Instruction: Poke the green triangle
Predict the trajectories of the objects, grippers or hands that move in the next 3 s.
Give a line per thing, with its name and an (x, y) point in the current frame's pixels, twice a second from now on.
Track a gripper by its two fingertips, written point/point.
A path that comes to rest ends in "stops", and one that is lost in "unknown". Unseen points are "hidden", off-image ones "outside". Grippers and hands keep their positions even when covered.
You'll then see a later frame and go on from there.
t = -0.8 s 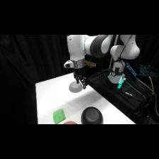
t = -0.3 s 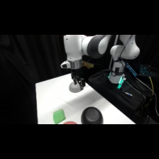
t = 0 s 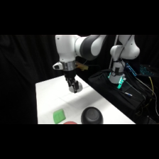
black robot gripper: (70, 86)/(76, 93) (60, 91)/(64, 98) (54, 97)/(56, 101) (56, 104)/(57, 106) (57, 110)/(58, 112) (57, 113)/(58, 114) (57, 113)/(57, 114)

